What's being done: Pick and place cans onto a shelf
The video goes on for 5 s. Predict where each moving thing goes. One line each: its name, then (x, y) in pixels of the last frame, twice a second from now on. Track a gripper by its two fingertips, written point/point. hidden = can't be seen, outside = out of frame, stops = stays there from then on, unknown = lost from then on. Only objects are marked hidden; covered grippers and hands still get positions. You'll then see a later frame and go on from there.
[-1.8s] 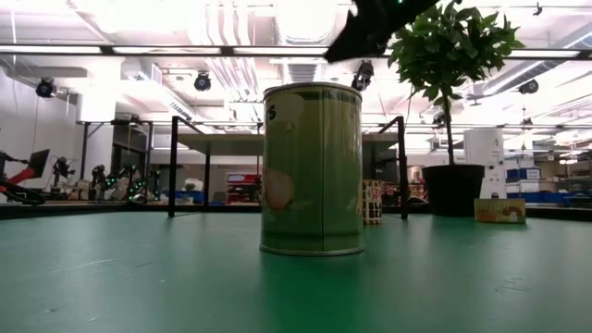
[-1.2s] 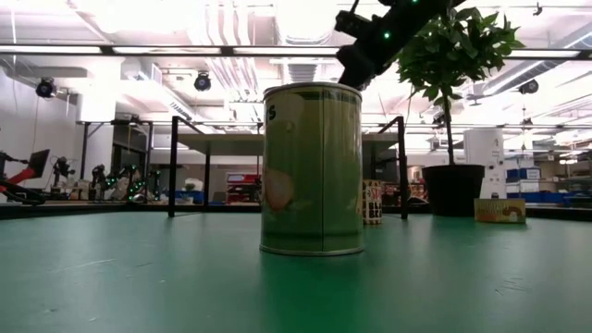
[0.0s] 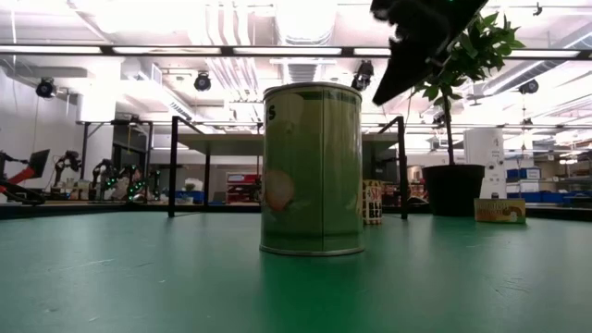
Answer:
robot's right gripper: (375, 102)/(375, 102) (360, 66)/(360, 66) (335, 22)/(335, 22) (330, 61)/(330, 61) (328, 89)/(328, 89) (337, 83)/(337, 83) (333, 97)/(333, 97) (328, 102)/(328, 102) (320, 104)/(320, 104) (321, 106)/(321, 106) (310, 70)/(310, 70)

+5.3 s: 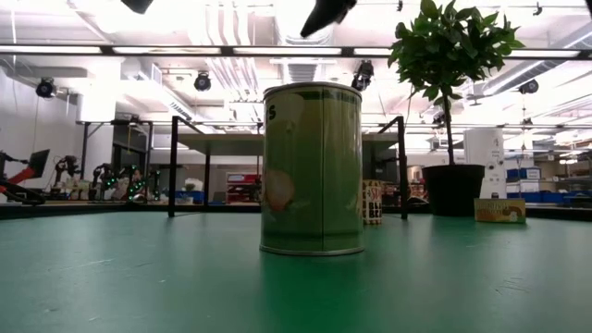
robot's left gripper: outside outside outside outside (244, 73)/(244, 73) (272, 116)/(272, 116) (268, 135)/(268, 135) (240, 131)/(240, 131) (254, 108)/(254, 108) (268, 113)/(268, 113) (269, 117)/(269, 117)
robot's right gripper: (302, 33)/(302, 33) (319, 24)/(319, 24) (354, 45)/(354, 45) (399, 101)/(399, 101) (359, 126)/(359, 126) (355, 137)/(355, 137) (382, 112)/(382, 112) (404, 98)/(403, 98) (407, 134)/(387, 141) (371, 137)/(354, 154) (329, 127)/(319, 148)

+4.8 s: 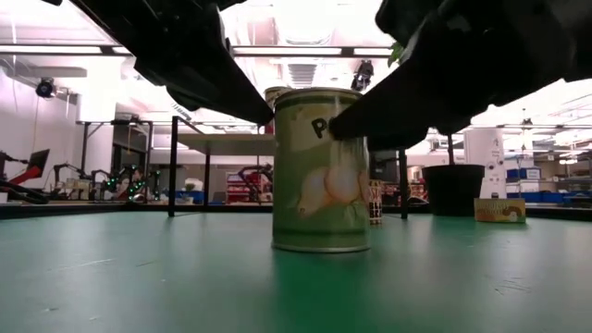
green pears can: (321, 170) (320, 168) (324, 142) (332, 102) (334, 83) (329, 97) (323, 111) stops
robot's left gripper: (270, 116)/(270, 116) (269, 118)/(269, 118) (247, 36)/(247, 36) outside outside outside outside outside stops
robot's right gripper: (335, 133)/(326, 151) (325, 115)/(314, 138) (346, 47)/(337, 80) (335, 25)/(347, 39) (321, 75)/(336, 83) (312, 97)/(329, 101) (313, 93)/(331, 97) (319, 61)/(335, 68) (336, 98)/(340, 99) (332, 101)/(332, 101) (331, 106)/(331, 106)

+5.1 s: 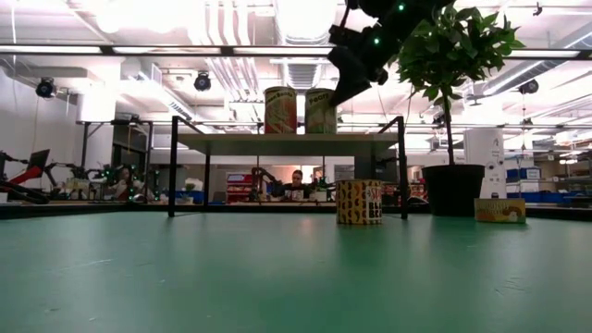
robot's left gripper: outside outside (285, 75)/(285, 75) (284, 98)/(284, 98) (279, 102)/(279, 102) (286, 100)/(286, 100) (284, 109)/(284, 109) (286, 98)/(286, 98) (244, 98)/(244, 98) (259, 109)/(259, 109) (263, 106)/(263, 106)
robot's right gripper: (331, 102)/(331, 102) (323, 66)/(323, 66) (334, 27)/(334, 27) (336, 31)/(336, 31) (339, 43)/(339, 43) (340, 45)/(340, 45) (342, 49)/(342, 49) (344, 51)/(344, 51) (345, 53)/(345, 53) stops

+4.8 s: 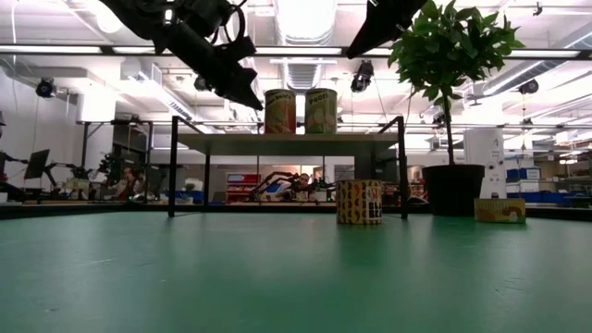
robot's left gripper: (262, 107)/(262, 107) (259, 107)/(259, 107) (266, 79)/(266, 79) (258, 21)/(258, 21) (255, 24)/(255, 24) (255, 26)/(255, 26) (255, 25)/(255, 25) (254, 26)/(254, 26) (247, 12)/(247, 12) (207, 71)/(207, 71) (47, 46)/(47, 46)
robot's right gripper: (346, 56)/(346, 56) (347, 57)/(347, 57) (344, 53)/(344, 53) (314, 48)/(314, 48) (311, 78)/(311, 78) (317, 94)/(317, 94) (317, 88)/(317, 88) (320, 33)/(320, 33) (353, 31)/(353, 31) (333, 25)/(333, 25) outside

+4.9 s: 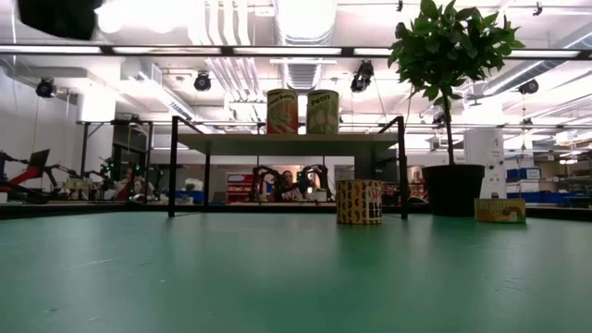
red and green corn can: hidden hidden hidden hidden hidden (223, 38) (240, 71) (256, 104) (252, 106) stops
robot's left gripper: (85, 37)/(85, 37) outside outside outside outside (206, 24)/outside (264, 61)/(276, 47) (248, 88)/(261, 83) (246, 87)/(260, 86) (255, 60)/(263, 56) (224, 57)/(225, 57)

